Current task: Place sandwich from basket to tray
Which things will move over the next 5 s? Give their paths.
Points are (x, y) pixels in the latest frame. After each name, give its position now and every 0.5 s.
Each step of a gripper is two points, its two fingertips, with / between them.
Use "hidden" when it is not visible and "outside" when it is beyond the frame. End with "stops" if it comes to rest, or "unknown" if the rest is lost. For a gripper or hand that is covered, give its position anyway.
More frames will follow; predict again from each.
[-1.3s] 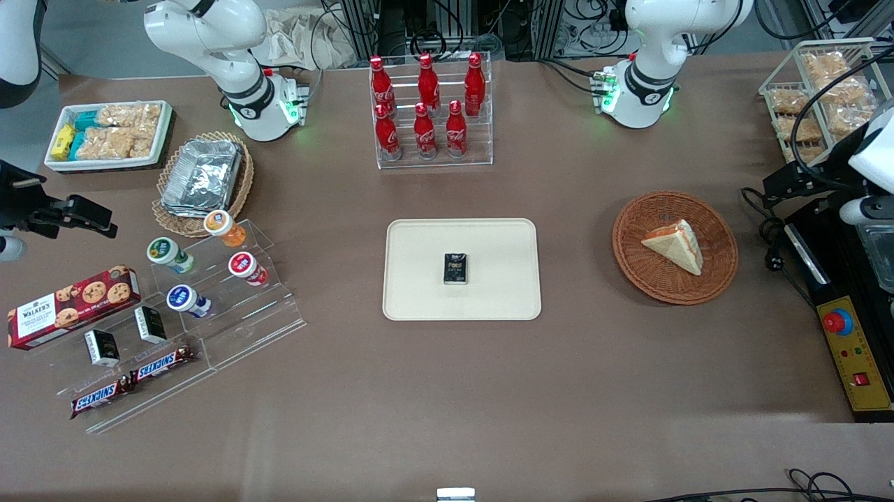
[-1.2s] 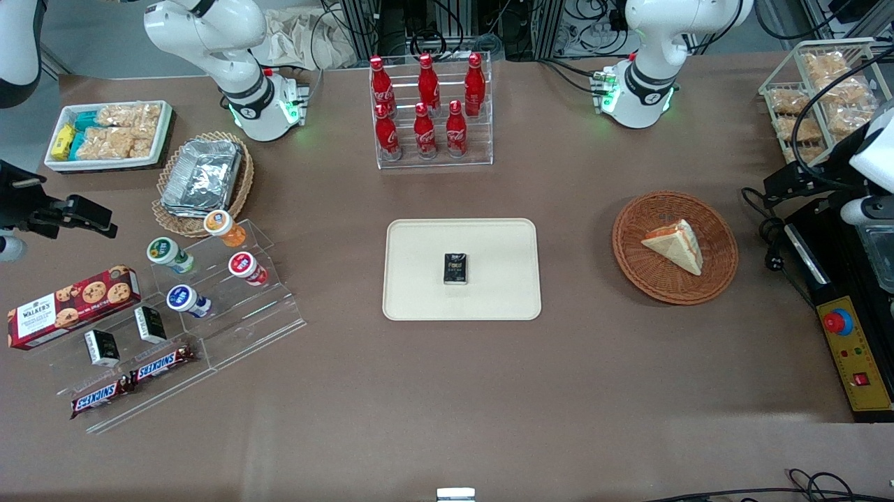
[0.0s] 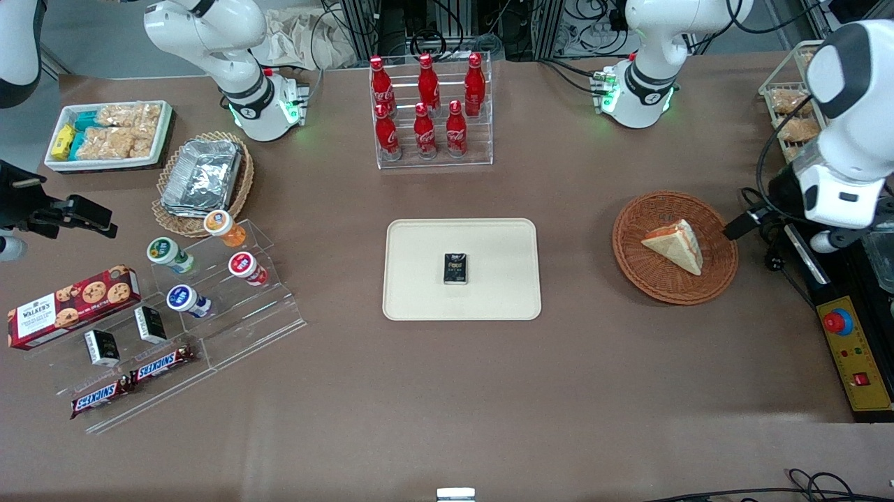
triangular sandwich: (676, 247) (676, 247) (676, 247) (676, 247) (676, 247) (683, 249) (707, 243) (737, 227) (727, 220) (633, 236) (552, 258)
gripper: (731, 237)/(768, 213) (699, 233)/(727, 207) (680, 249)/(702, 222) (669, 251)/(690, 225) (667, 251)/(683, 230) (675, 250)/(683, 239) (704, 240)/(711, 233) (753, 220)/(763, 213) (722, 206)/(736, 202) (625, 204)/(639, 203) (547, 232)/(559, 233)

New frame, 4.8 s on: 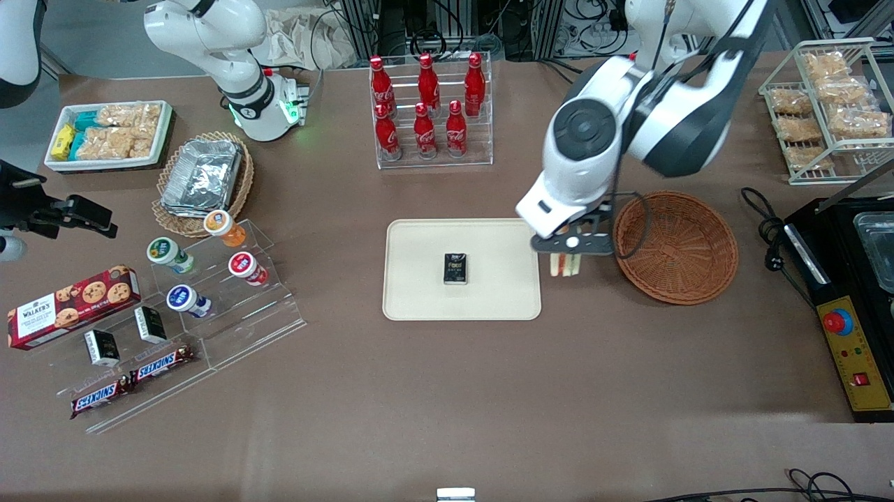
triangular sandwich: (566, 251) (535, 268) (520, 276) stops
gripper: (565, 224)/(578, 224) (531, 247)/(542, 248) (516, 265)/(526, 266) (509, 267)/(519, 268) (510, 268)/(520, 269) (498, 268)/(533, 271) (509, 272)/(550, 271) (562, 254)/(613, 244) (669, 225)/(727, 219) (739, 188)/(801, 190) (740, 186)/(803, 190)

